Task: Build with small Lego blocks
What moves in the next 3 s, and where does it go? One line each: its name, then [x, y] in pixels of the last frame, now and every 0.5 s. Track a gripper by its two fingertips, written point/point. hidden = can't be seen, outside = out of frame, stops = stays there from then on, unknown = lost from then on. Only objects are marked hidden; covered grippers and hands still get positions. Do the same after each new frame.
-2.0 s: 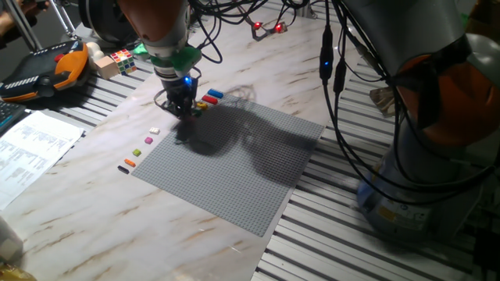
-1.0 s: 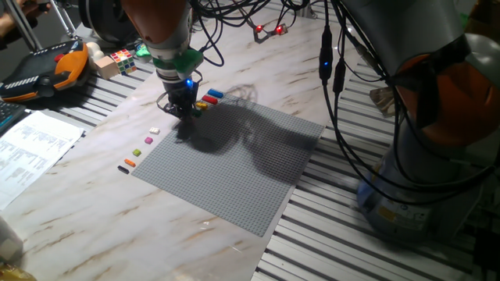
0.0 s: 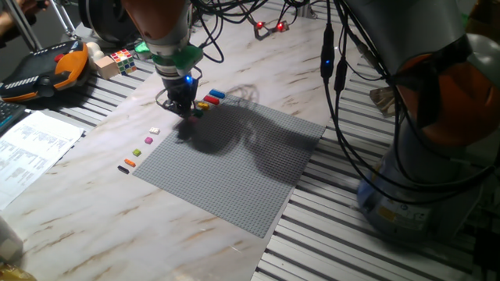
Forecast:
gripper: [188, 117]/[188, 117] [184, 111]/[184, 111] [181, 102]/[181, 102] [180, 99]/[180, 99] stops

